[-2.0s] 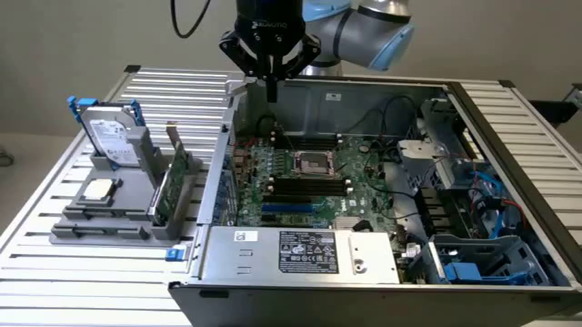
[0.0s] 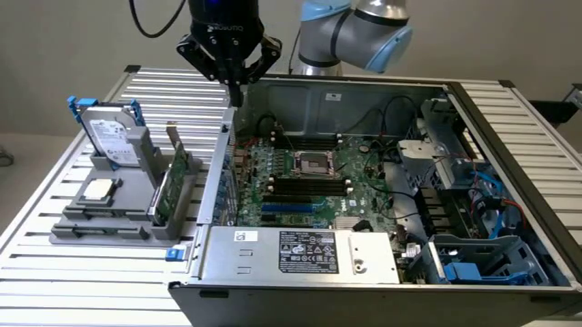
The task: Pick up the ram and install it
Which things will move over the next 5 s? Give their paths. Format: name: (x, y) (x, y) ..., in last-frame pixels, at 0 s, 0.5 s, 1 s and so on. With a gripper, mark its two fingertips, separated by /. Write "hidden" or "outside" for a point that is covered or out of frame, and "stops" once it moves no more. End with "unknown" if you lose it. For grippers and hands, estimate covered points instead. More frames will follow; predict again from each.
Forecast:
gripper: (237, 101)/(237, 101) (221, 103)/(221, 103) (204, 105)/(204, 105) (187, 107)/(187, 107) (170, 108)/(169, 108) (153, 110)/(152, 110) (135, 114)/(135, 114) (124, 119)/(124, 119) (120, 125)/(120, 125) (109, 130)/(108, 130) (98, 134)/(97, 134)

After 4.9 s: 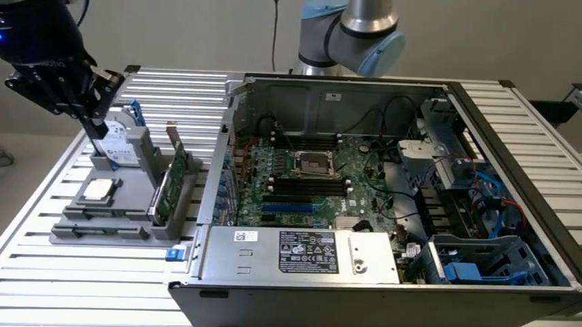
gripper: (100, 133)/(100, 133) (92, 136)/(91, 136) (89, 137)/(89, 137) (86, 141)/(85, 141) (78, 144)/(77, 143) (70, 146)/(70, 146) (67, 148)/(67, 148) stops

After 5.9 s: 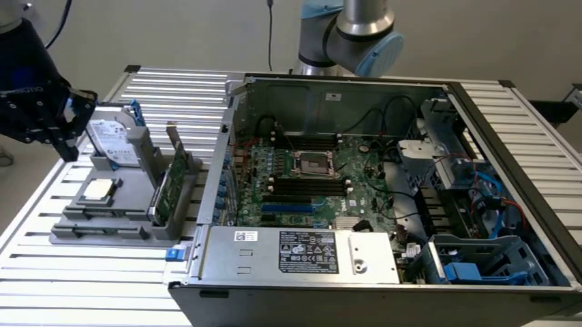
gripper: (71, 156)/(71, 156) (73, 158)/(73, 158) (75, 160)/(74, 160) (76, 162)/(76, 163) (78, 164)/(77, 164) (79, 166)/(78, 166) (80, 167)/(79, 167) stops

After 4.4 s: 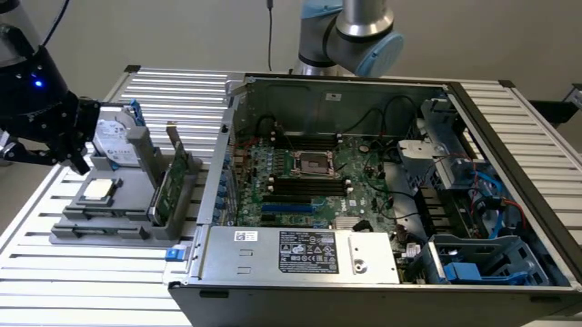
gripper: (80, 170)/(80, 170) (80, 170)/(80, 171) (80, 171)/(79, 171) (79, 172)/(79, 172) (79, 173)/(79, 173) (79, 173)/(79, 174) (81, 171)/(76, 180) (84, 175)/(75, 189) (85, 181)/(76, 195) (86, 187)/(78, 201) (88, 192)/(79, 207)

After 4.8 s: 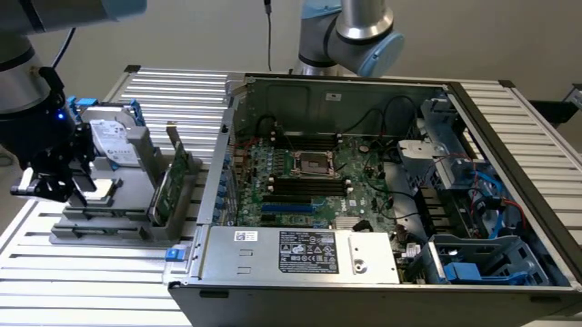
gripper: (87, 190)/(79, 205) (89, 195)/(81, 209) (91, 199)/(83, 214) (93, 205)/(85, 219) (94, 210)/(86, 224) (95, 215)/(88, 230) (97, 219)/(89, 233) (98, 220)/(91, 235) (99, 221)/(92, 235) stops

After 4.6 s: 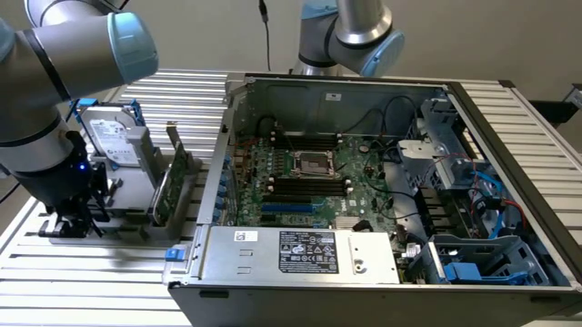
green RAM stick: (98, 231) (98, 231) (98, 231) (98, 231) (98, 231) (98, 231) (98, 231) (98, 231) (98, 230) (95, 226) (89, 220)
gripper: (101, 221)/(94, 236) (103, 223)/(96, 237) (103, 224)/(96, 238) (103, 224)/(96, 238) (102, 227)/(98, 235) (100, 230)/(100, 232) (100, 230)/(100, 232) (100, 230)/(100, 232) (100, 230)/(99, 232) (97, 227)/(97, 229) (92, 220)/(91, 222)

